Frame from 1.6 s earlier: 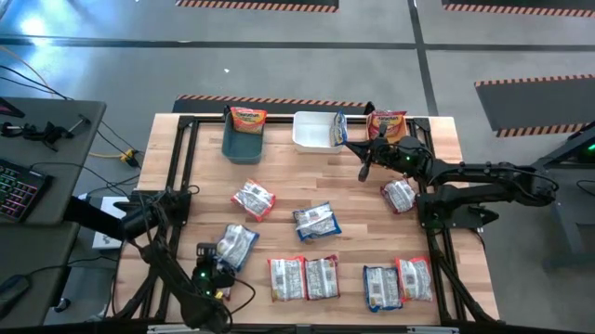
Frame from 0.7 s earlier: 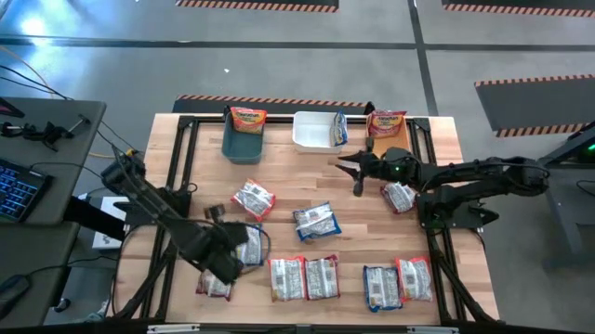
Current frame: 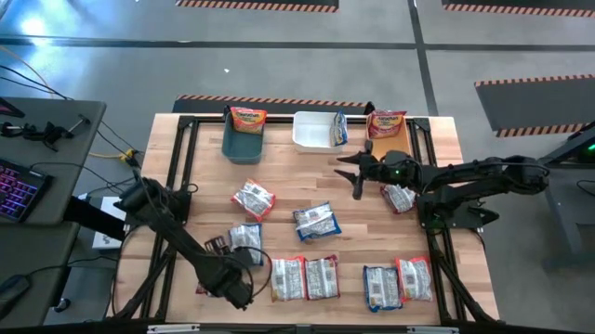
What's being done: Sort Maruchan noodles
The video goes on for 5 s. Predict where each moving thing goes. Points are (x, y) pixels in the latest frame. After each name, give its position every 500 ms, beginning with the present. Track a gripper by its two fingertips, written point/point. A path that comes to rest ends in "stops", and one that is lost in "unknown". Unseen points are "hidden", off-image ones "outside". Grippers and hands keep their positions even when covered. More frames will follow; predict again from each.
blue Maruchan noodle packet: (244, 244) (244, 233) (244, 222) (244, 212) (262, 183) (287, 152) (299, 126) (304, 111) (303, 111) (303, 110) (304, 104)
robot's left gripper: (227, 257)/(232, 269) (227, 252)/(231, 262) (226, 246)/(227, 246) (234, 210)/(234, 210) (251, 172)/(251, 172) (280, 137)/(280, 137) (287, 106)/(287, 106) (293, 99)/(293, 99) (294, 97)/(294, 97) (294, 94)/(294, 94) (290, 88)/(292, 93)
robot's right gripper: (334, 170)/(336, 161) (333, 171)/(336, 161) (333, 171)/(336, 161) (332, 170)/(334, 161) (323, 163)/(326, 153) (317, 155)/(324, 138) (315, 145)/(326, 128) (304, 126)/(318, 111) (299, 119)/(312, 105) (302, 116)/(308, 110) (303, 115)/(308, 110)

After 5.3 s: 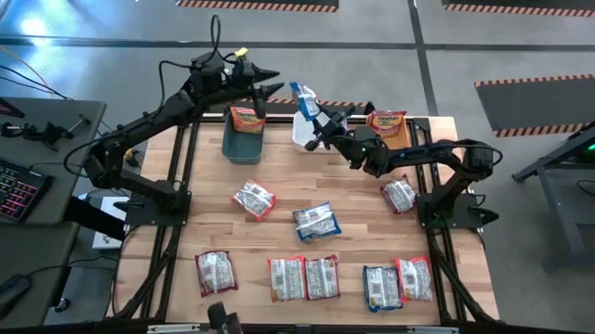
blue Maruchan noodle packet: (305, 100) (319, 83) (332, 109) (332, 121) (331, 131) (325, 132) (320, 133) (318, 133) stops
robot's left gripper: (279, 73)/(283, 83) (281, 90)/(285, 100) (284, 113)/(287, 124) stops
robot's right gripper: (308, 109)/(313, 104) (323, 94)/(327, 91) (335, 111)/(339, 111) (332, 125)/(337, 125) (329, 129)/(334, 129) (331, 129)/(338, 129) (330, 120)/(339, 117) (318, 118)/(319, 117) (309, 148)/(313, 135) (310, 147)/(312, 136) (312, 135)/(312, 134)

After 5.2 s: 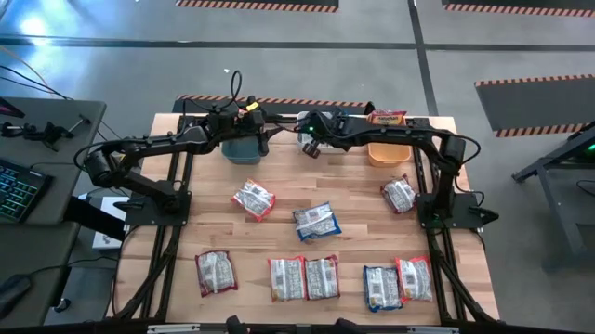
robot's right gripper: (316, 127)/(316, 127) (315, 133)/(315, 132) (304, 137)/(308, 128) (305, 136)/(307, 132) (304, 127)/(304, 127) (311, 122)/(311, 122) (304, 130)/(310, 123) (304, 128)/(306, 125) (302, 119)/(302, 119) (303, 133)/(307, 127) (304, 131)/(306, 128)

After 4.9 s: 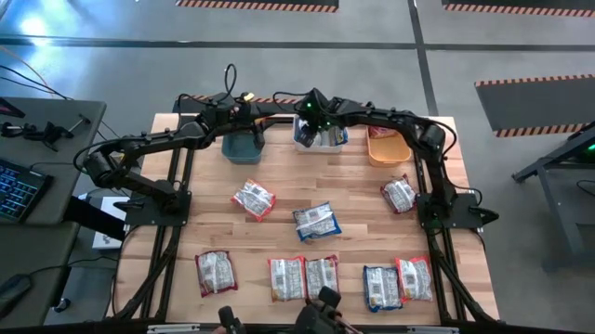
robot's right gripper: (303, 131)/(306, 126) (303, 125)/(303, 125) (307, 127)/(308, 127) (302, 134)/(307, 126) (303, 132)/(303, 131) (304, 117)/(304, 117) (302, 134)/(307, 126) (303, 132)/(304, 130) (302, 121)/(302, 121) (325, 120)/(325, 120) (318, 131)/(320, 129)

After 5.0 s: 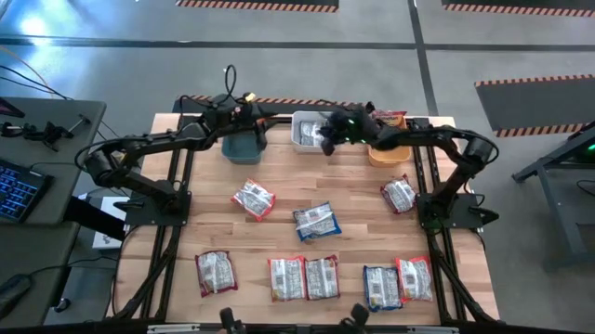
robot's right gripper: (318, 131)/(320, 129) (306, 136)/(311, 127) (303, 137)/(307, 128) (308, 137)/(309, 135) (308, 128)/(308, 128) (310, 123)/(310, 123) (304, 138)/(307, 131) (306, 136)/(308, 130) (307, 135)/(307, 135) (308, 126)/(308, 126) (316, 135)/(319, 131)

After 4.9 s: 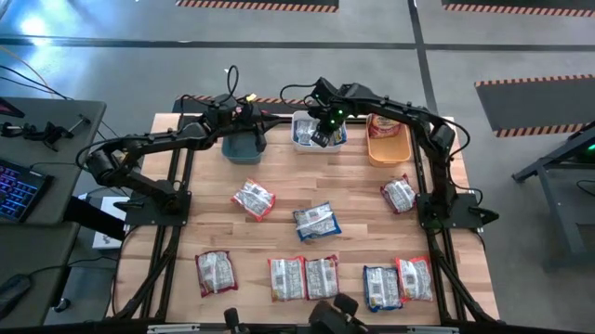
blue Maruchan noodle packet: (311, 133) (310, 132) (309, 131) (309, 129) (311, 136) (314, 155) (315, 163) stops
robot's left gripper: (280, 118)/(281, 121) (281, 118)/(282, 120) (281, 118)/(282, 121) (281, 119)/(282, 122) (281, 119)/(281, 122) (278, 123)/(279, 126) (285, 168)/(285, 173) (296, 182)/(295, 191) (303, 177)/(305, 185) (303, 175)/(304, 179) (309, 168)/(309, 168)
robot's right gripper: (319, 135)/(320, 133) (310, 136)/(315, 130) (311, 138)/(312, 136) (310, 130)/(310, 130) (310, 128)/(310, 128) (318, 161)/(318, 161) (315, 163)/(317, 160) (328, 169)/(330, 165) (337, 169)/(338, 167) (337, 170)/(338, 168) (331, 179)/(333, 172)

